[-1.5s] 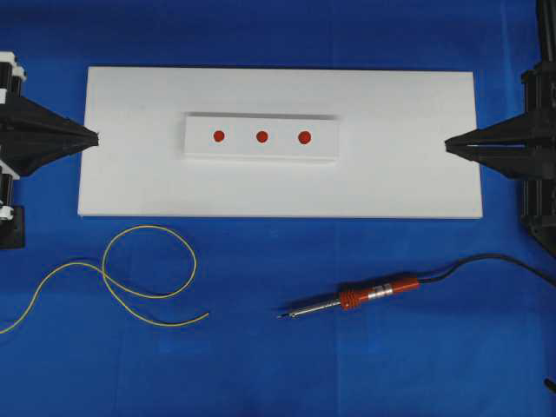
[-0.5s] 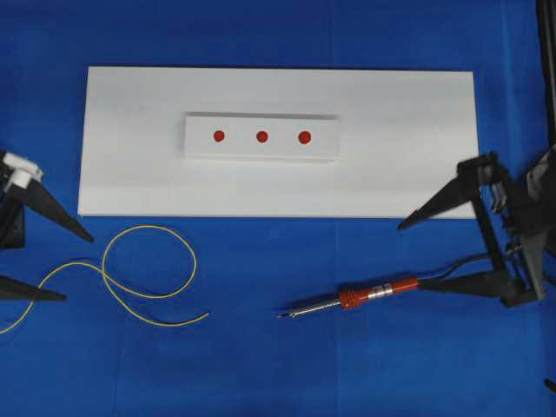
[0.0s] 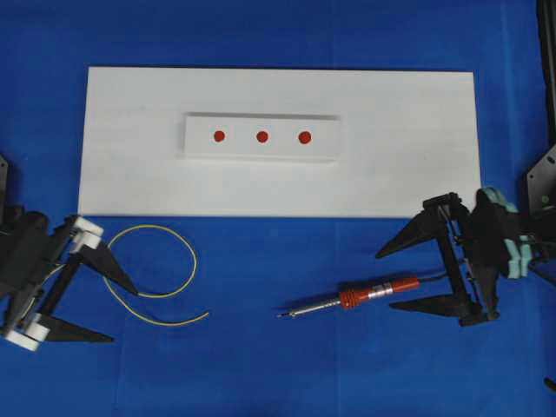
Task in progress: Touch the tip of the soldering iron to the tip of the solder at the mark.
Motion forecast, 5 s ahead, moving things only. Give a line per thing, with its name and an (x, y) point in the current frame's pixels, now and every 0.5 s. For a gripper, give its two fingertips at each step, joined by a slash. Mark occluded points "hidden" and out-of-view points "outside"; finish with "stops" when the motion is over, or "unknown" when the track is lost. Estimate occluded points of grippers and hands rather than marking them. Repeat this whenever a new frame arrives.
red-handled soldering iron: (358, 297) (358, 297) (358, 297) (356, 293) (360, 299) (360, 251) (360, 203) (359, 157) (353, 137) stops
yellow solder wire: (119, 282) (119, 282) (119, 282) (120, 282) (119, 285) (121, 269) (123, 252) (124, 237) (123, 226) (122, 225) (112, 228)
robot's left gripper: (134, 291)/(103, 345) (160, 304)/(136, 352) (156, 313)/(143, 340) (150, 322)/(147, 327) (154, 331)/(152, 337) (153, 324)/(151, 331) (190, 248)/(189, 254) (208, 164)/(209, 169) (212, 133)/(212, 138) (211, 133)/(212, 139) (182, 148)/(183, 153)
robot's right gripper: (397, 312)/(382, 252) (385, 314)/(378, 258) (379, 314)/(373, 264) (370, 296)/(369, 289) (376, 305)/(375, 298) (393, 292)/(391, 284) (379, 236)/(379, 228) (374, 160)/(375, 153) (366, 144)/(367, 136) stops

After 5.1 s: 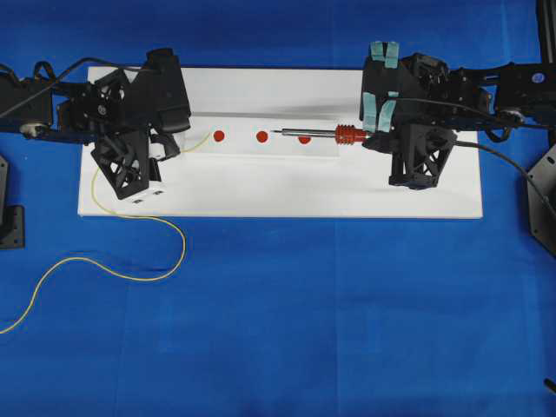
red-handled soldering iron: (353, 135) (340, 133) (326, 131) (315, 132) (306, 136) (298, 138) stops
robot's right gripper: (365, 144)/(367, 137) (365, 143)/(366, 136) (350, 140)/(351, 133) (310, 137)/(311, 130) (307, 143)/(308, 136) stops

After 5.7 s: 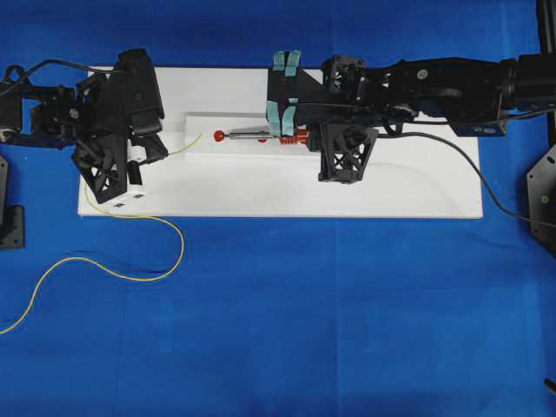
red-handled soldering iron: (295, 136) (330, 132) (352, 129) (354, 128) (355, 127) (354, 127) (349, 136) (344, 137) stops
yellow solder wire: (108, 228) (108, 228) (112, 228) (122, 228) (129, 227) stops
robot's left gripper: (167, 151)/(168, 157) (168, 151)/(169, 157) (168, 151)/(169, 156) (204, 147)/(205, 152) (231, 149)/(232, 154) (232, 155)/(233, 160) stops
robot's right gripper: (307, 142)/(308, 135) (330, 133)/(331, 126) (369, 137)/(371, 130) (367, 135)/(369, 128) (367, 134)/(369, 127) (366, 134)/(368, 127) (362, 144)/(364, 137) (352, 146)/(353, 139) stops

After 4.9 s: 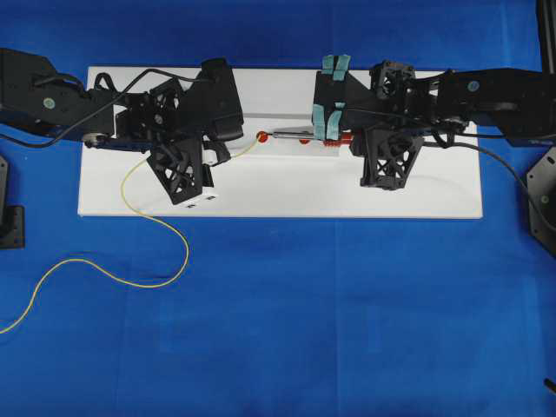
red-handled soldering iron: (340, 137) (340, 137) (340, 137) (340, 137) (363, 136) (386, 135) (389, 135) (389, 135) (387, 137) (385, 139) (384, 142)
yellow solder wire: (129, 228) (129, 228) (128, 228) (122, 230) (121, 230) (121, 230) (129, 229) (142, 229) (146, 229) stops
robot's left gripper: (232, 155)/(233, 160) (232, 155)/(233, 160) (230, 155)/(231, 160) (201, 153)/(202, 159) (201, 152)/(202, 158) (201, 152)/(202, 158) (218, 151)/(219, 156) (264, 155)/(265, 161) (273, 159)/(274, 164) stops
robot's right gripper: (352, 146)/(354, 139) (352, 146)/(354, 139) (352, 146)/(354, 139) (352, 146)/(354, 139) (362, 140)/(364, 133) (402, 143)/(404, 136) (403, 142)/(405, 135) (402, 142)/(404, 135) (399, 144)/(401, 137) (399, 147)/(401, 140) (397, 151)/(399, 145)

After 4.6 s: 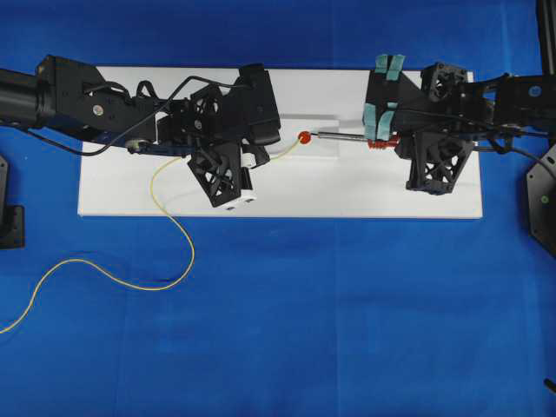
red-handled soldering iron: (385, 140) (383, 142) (383, 142) (383, 142) (383, 142) (383, 142) (383, 142) (383, 142) (392, 138) (404, 137) (395, 208)
yellow solder wire: (149, 228) (149, 228) (149, 228) (149, 228) (149, 228) (149, 228) (146, 227) (139, 224) (135, 221) (134, 223) (131, 247)
robot's left gripper: (272, 157)/(273, 162) (271, 157)/(272, 162) (273, 157)/(274, 162) (273, 156)/(274, 162) (273, 156)/(274, 161) (273, 156)/(274, 161) (273, 157)/(274, 162) (253, 142)/(254, 148) (237, 141)/(238, 147) (233, 142)/(234, 147) (218, 220)/(218, 226)
robot's right gripper: (398, 149)/(400, 142) (397, 152)/(399, 145) (397, 152)/(399, 145) (397, 152)/(399, 145) (397, 152)/(399, 145) (397, 152)/(399, 145) (397, 152)/(399, 145) (397, 152)/(399, 145) (398, 147)/(400, 140) (424, 144)/(426, 138) (407, 215)/(408, 208)

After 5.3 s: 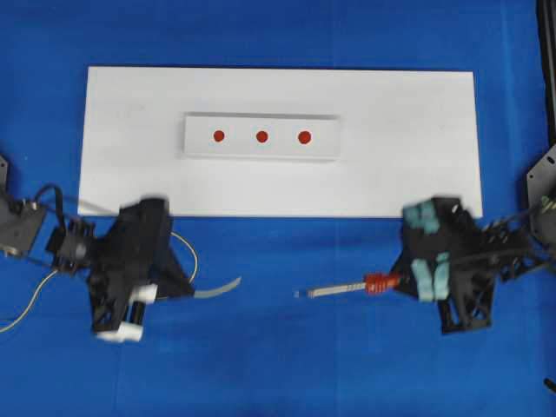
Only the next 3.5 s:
red-handled soldering iron: (381, 282) (368, 320) (367, 327) stops
yellow solder wire: (129, 271) (124, 285) stops
robot's left gripper: (193, 289)/(192, 295) (184, 329)/(183, 335) (191, 310)/(177, 359) (178, 283)/(163, 339) (146, 157)/(137, 219) (94, 137)/(87, 196) (83, 142)/(77, 199) (83, 143)/(76, 199)
robot's right gripper: (398, 287)/(398, 279) (382, 326)/(381, 318) (381, 342)/(378, 313) (384, 327)/(377, 267) (432, 184)/(439, 117) (472, 173)/(479, 115) (462, 184)/(467, 130) (462, 183)/(468, 129)

